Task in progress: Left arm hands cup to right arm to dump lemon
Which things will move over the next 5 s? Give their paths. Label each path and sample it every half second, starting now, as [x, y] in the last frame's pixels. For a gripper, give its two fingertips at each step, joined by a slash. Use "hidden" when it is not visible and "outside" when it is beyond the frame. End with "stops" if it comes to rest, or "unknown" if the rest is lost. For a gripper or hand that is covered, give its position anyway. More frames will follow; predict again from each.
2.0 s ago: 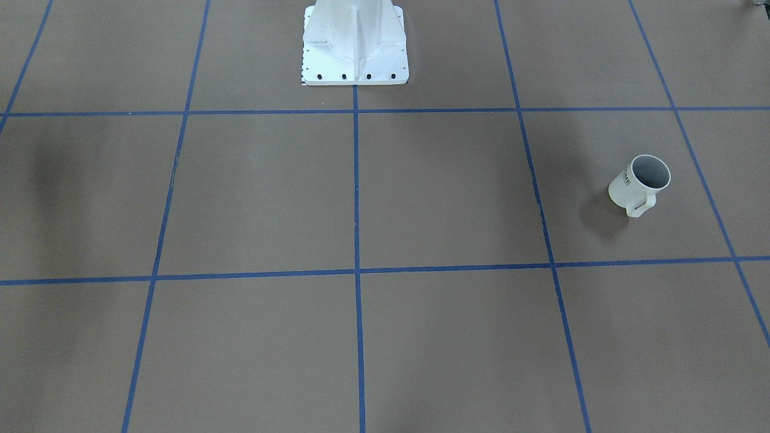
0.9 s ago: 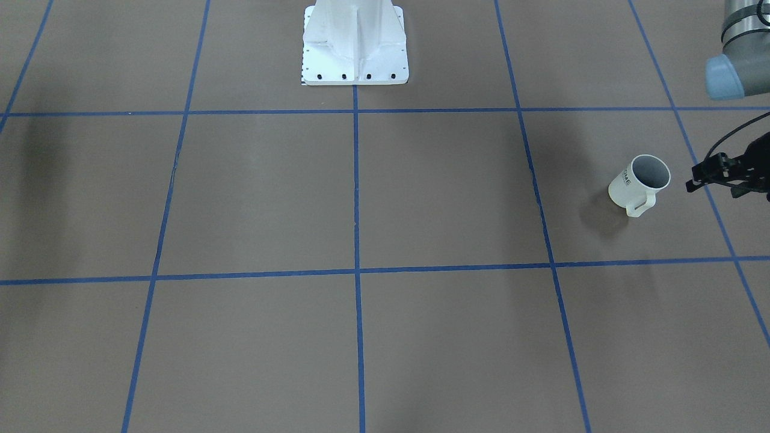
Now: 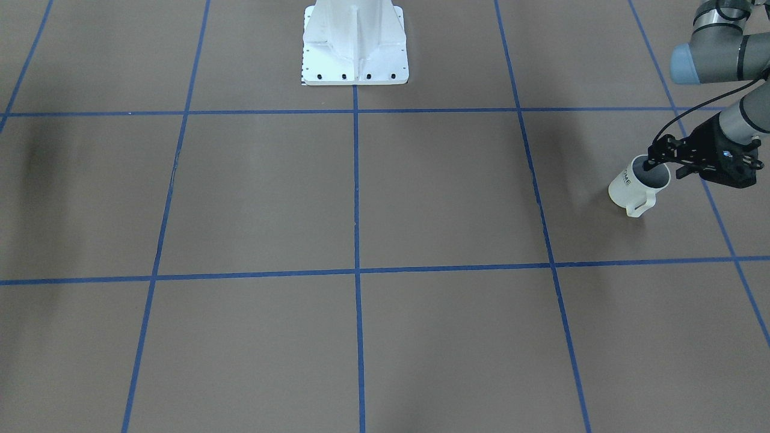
white mug: [639, 185] [617, 186] [575, 189] [484, 201] [397, 216] [320, 231] [310, 237] [314, 238] [311, 231] [305, 220] [298, 208]
yellow-green lemon slice: hidden hidden hidden hidden hidden [324, 226] [315, 232] [319, 233] [317, 227] [310, 217] [303, 206]
robot's left gripper: [677, 175]/[646, 168] [649, 176]/[644, 174] [611, 187]/[610, 187] [505, 190]/[503, 190] [406, 201]/[404, 202] [339, 206]/[337, 207] [331, 210]/[329, 212] [337, 212]/[335, 213] [330, 205]/[328, 207] [322, 194]/[320, 196] [318, 186]/[316, 188]
robot's right gripper: outside outside outside outside [32, 215]/outside [114, 224]/[56, 253] [197, 221]/[141, 246] [261, 206]/[209, 228] [302, 185]/[251, 207] [317, 182]/[267, 203] [319, 183]/[268, 203]

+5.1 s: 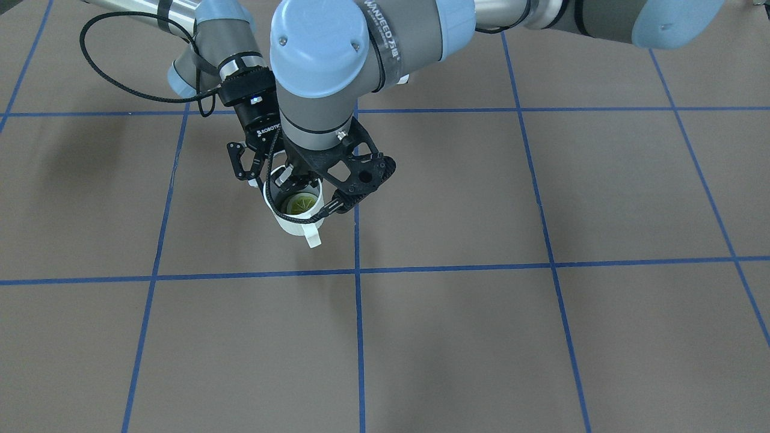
white mug: [296, 204] [292, 197] [288, 190] [288, 188] [288, 186] [257, 187] [184, 190] [122, 194] hidden hidden hidden
yellow-green lemon slice: [301, 203] [295, 195] [290, 188] [290, 185] [291, 183] [291, 182] hidden hidden hidden hidden hidden
robot's left gripper: [315, 182]/[313, 183] [309, 172]/[308, 174] [306, 168]/[305, 169] [306, 164]/[304, 165] [305, 161]/[303, 162] [314, 148]/[288, 164] [342, 147]/[290, 178] [359, 162]/[309, 195] [368, 174]/[319, 208] stops
robot's right gripper: [318, 183]/[268, 204] [314, 187]/[262, 206] [316, 187]/[264, 206] [316, 188]/[264, 206] [316, 189]/[266, 207] [316, 189]/[269, 207] [271, 188]/[225, 207] [128, 206]/[86, 221] outside outside outside

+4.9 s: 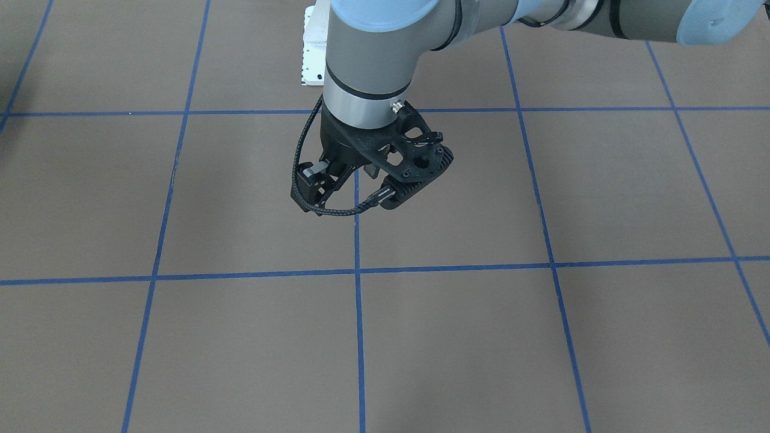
white mug: hidden hidden hidden hidden hidden hidden hidden hidden [96, 232] [163, 223] [256, 210]
robot's left gripper: [368, 178]/[319, 211] [365, 176]/[315, 209] [363, 175]/[313, 208] [365, 178]/[314, 211] [367, 180]/[315, 212] [367, 181]/[315, 213] [366, 180]/[314, 212] [367, 184]/[316, 216] [370, 189]/[319, 220] [375, 193]/[323, 223] [375, 194]/[320, 221]
robot's right gripper: outside outside outside outside outside outside outside outside [17, 255]/[61, 263] [217, 219]/[203, 233] [303, 220]/[262, 230]

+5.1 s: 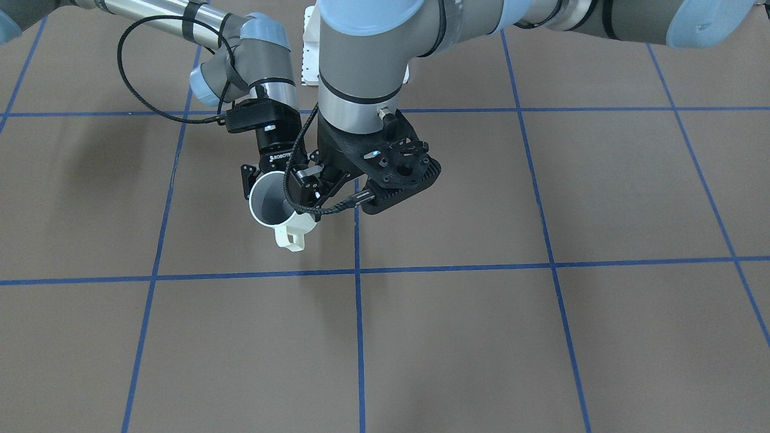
white mug: [283, 207] [294, 208] [306, 209] [314, 207] [317, 202] [317, 201] [315, 200] [314, 199] [310, 196] [331, 196] [386, 197]
robot's left gripper: [371, 192]/[317, 218] [366, 183]/[316, 207] [356, 173]/[314, 190] [343, 169]/[316, 180] [340, 171]/[320, 179] [339, 172]/[323, 179] [340, 172]/[325, 179] [337, 174]/[330, 177] [335, 174]/[334, 175] [333, 171]/[331, 172] [359, 174]/[358, 174]
robot's right gripper: [314, 222]/[270, 231] [335, 225]/[286, 230] [340, 225]/[291, 229] [340, 222]/[291, 225] [344, 213]/[295, 217] [342, 213]/[294, 217] [341, 213]/[293, 217] [339, 213]/[290, 217] [337, 211]/[283, 215] [334, 214]/[282, 217] [324, 224]/[273, 227]

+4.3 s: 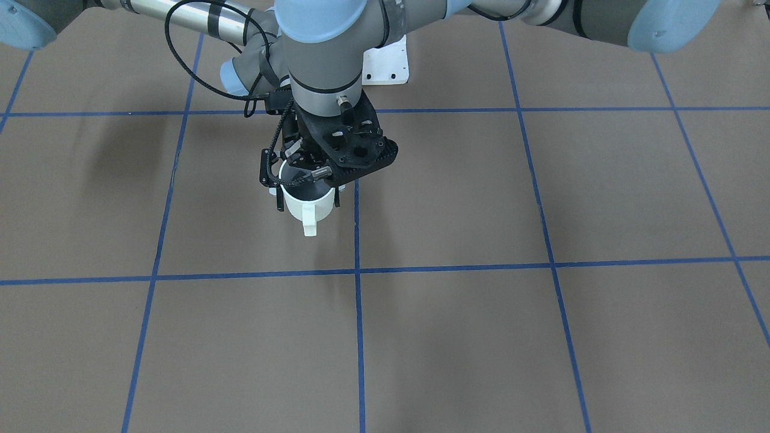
white mug: [308, 195] [363, 196] [418, 198] [507, 201] [575, 202] [618, 201] [630, 198] stops
robot's left gripper: [334, 172]/[332, 173] [338, 170]/[336, 171] [419, 180]/[418, 181] [536, 186]/[534, 186] [623, 193]/[621, 193] [650, 195]/[648, 195] [664, 187]/[659, 186] [712, 183]/[672, 179] [767, 182]/[721, 178] outside/[750, 180] outside/[758, 181]
robot's right gripper: [335, 212]/[281, 216] [330, 218]/[279, 221] [314, 235]/[260, 240] [249, 256]/[193, 268] [155, 270]/[91, 287] [6, 257]/outside outside outside outside outside outside

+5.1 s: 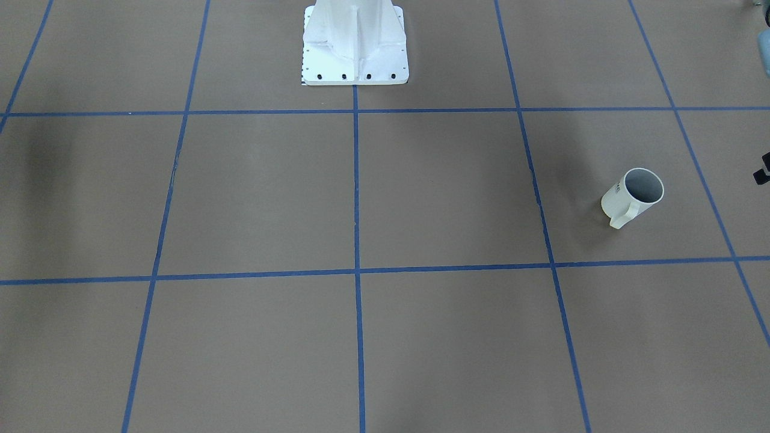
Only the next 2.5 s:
robot's left gripper: outside/[759, 180] outside/[759, 181] outside/[759, 181] outside outside outside

